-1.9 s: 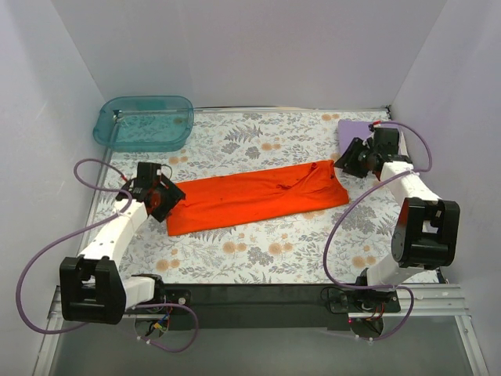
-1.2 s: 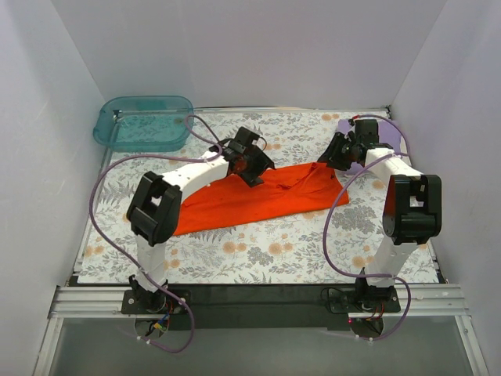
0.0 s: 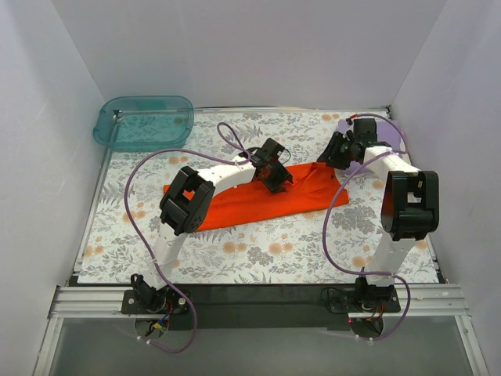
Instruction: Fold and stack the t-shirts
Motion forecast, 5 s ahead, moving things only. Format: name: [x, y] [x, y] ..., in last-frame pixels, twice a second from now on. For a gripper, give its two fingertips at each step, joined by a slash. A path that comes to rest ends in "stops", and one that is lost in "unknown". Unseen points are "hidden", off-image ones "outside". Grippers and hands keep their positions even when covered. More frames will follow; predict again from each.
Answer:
robot's left gripper: [284, 190]/[292, 182] [285, 189]/[291, 184] [286, 188]/[289, 186] [286, 188]/[288, 186] [285, 187]/[287, 185] [284, 185]/[286, 183] [282, 184]/[284, 182] [277, 191]/[279, 189] [279, 192]/[281, 190] [263, 198]/[275, 190] [197, 207]/[206, 198]
robot's right gripper: [318, 160]/[326, 164] [318, 157]/[326, 161] [316, 158]/[323, 162] [312, 159]/[318, 162] [315, 161]/[316, 162] [317, 161]/[318, 162] [321, 156]/[322, 157] [323, 174]/[324, 174] [325, 188]/[326, 189] [323, 179]/[331, 183] [314, 174]/[322, 178]

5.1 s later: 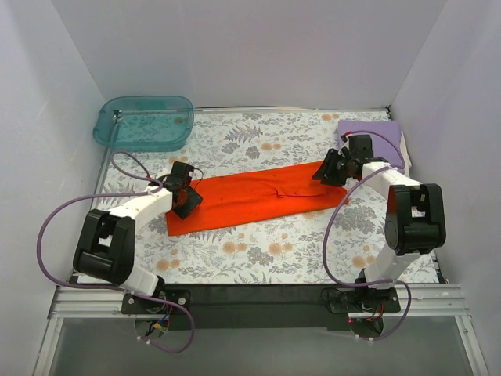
orange t-shirt: [257, 197] [253, 196] [250, 193] [248, 191] [247, 185] [256, 184] [271, 186] [271, 186] [273, 188] [277, 190] [281, 192]
robot's left gripper: [189, 213]/[198, 204] [175, 223]/[182, 213] [177, 231]/[193, 214] [183, 216]/[198, 207] [183, 231]/[197, 221] [227, 234]/[242, 224] [248, 246]/[266, 235] [209, 237]/[225, 225] [197, 240]/[215, 230] [201, 245]/[220, 238] [215, 248]/[235, 243]
robot's right gripper: [313, 177]/[321, 181] [309, 174]/[317, 179] [303, 143]/[313, 147] [278, 169]/[287, 173] [277, 178]/[286, 184] [287, 147]/[296, 150] [295, 154]/[305, 156] [262, 213]/[272, 209] [255, 253]/[265, 246] [275, 259]/[285, 251] [291, 263]/[302, 256]

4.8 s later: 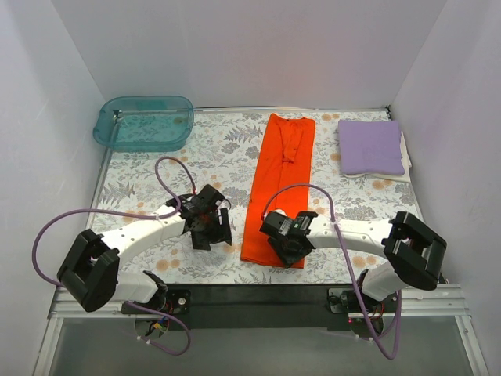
orange t-shirt: [281, 192] [281, 192] [281, 192] [281, 192] [281, 192] [281, 192] [281, 192] [281, 192] [281, 192] [280, 202] [281, 191]
robot's left gripper: [210, 248]/[230, 244] [223, 250]/[242, 245] [230, 254]/[245, 251] [230, 255]/[245, 253] [224, 254]/[243, 252] [229, 251]/[246, 249] [231, 258]/[246, 258] [231, 259]/[245, 258] [240, 259]/[244, 259] [233, 267]/[236, 267] [241, 236]/[244, 236]
robot's right gripper: [289, 264]/[299, 257] [299, 259]/[309, 257] [297, 262]/[306, 262] [296, 264]/[305, 265] [298, 266]/[299, 266] [298, 266]/[299, 266] [298, 266]/[299, 266] [298, 266]/[299, 266] [298, 266]/[299, 266] [299, 276]/[300, 276] [298, 249]/[299, 249]

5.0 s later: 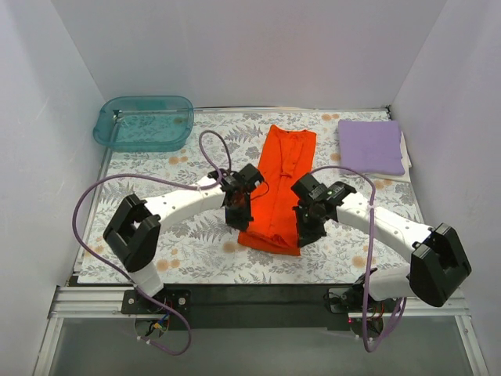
orange t-shirt: [281, 191] [283, 181] stops
robot's left gripper: [242, 231]/[245, 230] [251, 191]/[254, 191] [252, 180]/[255, 180] [251, 181]/[254, 180] [249, 185]/[251, 185] [248, 183]/[251, 183] [247, 182]/[252, 181] [234, 181]/[254, 176] [243, 201]/[254, 198] [240, 216]/[250, 213] [239, 217]/[249, 213]
robot's right gripper: [299, 245]/[300, 245] [309, 204]/[310, 204] [308, 196]/[309, 196] [307, 196]/[308, 196] [306, 194]/[308, 194] [306, 192]/[307, 192] [306, 194]/[308, 193] [297, 182]/[309, 181] [280, 193]/[288, 191] [292, 178]/[299, 176] [282, 172]/[289, 171]

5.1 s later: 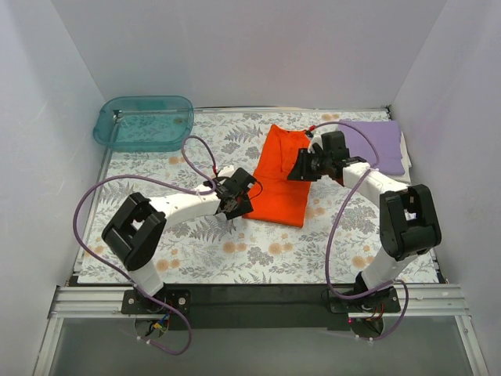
orange t-shirt: [283, 177] [283, 177] [283, 177] [283, 177] [283, 175] [283, 175] [282, 182] [279, 197] stops
robot's left gripper: [238, 214]/[248, 210] [249, 202]/[256, 200] [247, 208]/[251, 207] [244, 214]/[247, 213] [246, 212]/[249, 211] [246, 213]/[249, 212] [253, 226]/[257, 224] [251, 244]/[258, 242] [232, 242]/[250, 236] [227, 240]/[250, 235] [227, 241]/[250, 236]
robot's right gripper: [288, 177]/[293, 178] [289, 192]/[291, 193] [265, 213]/[266, 214] [265, 222]/[266, 222] [287, 222]/[287, 222] [305, 224]/[306, 225] [318, 213]/[320, 214] [311, 191]/[314, 192] [307, 192]/[310, 193] [299, 216]/[312, 217] [300, 238]/[313, 240]

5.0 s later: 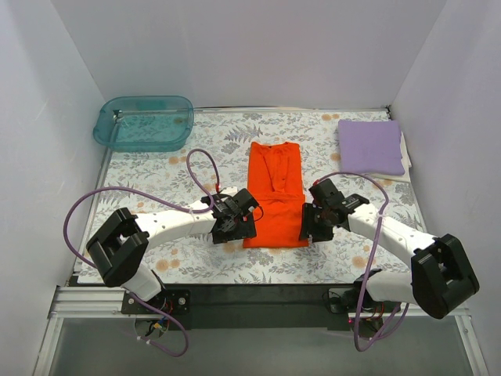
orange t-shirt: [276, 197] [276, 197] [276, 197] [276, 197] [276, 197] [276, 197] [276, 197] [271, 219] [266, 229] [264, 219] [264, 215]
robot's left gripper: [227, 241]/[250, 236] [226, 241]/[249, 238] [228, 242]/[251, 239] [233, 244]/[253, 240] [239, 247]/[257, 245] [241, 247]/[253, 246] [250, 247]/[253, 246] [241, 267]/[244, 267] [237, 269]/[240, 269] [231, 231]/[234, 230] [234, 207]/[237, 206]
robot's right gripper: [300, 238]/[312, 240] [300, 246]/[311, 247] [302, 246]/[309, 246] [302, 246]/[304, 246] [301, 246]/[302, 246] [300, 246]/[301, 246] [299, 246]/[301, 246] [303, 267]/[304, 267] [301, 258]/[302, 257] [292, 223]/[293, 222] [293, 206]/[294, 206]

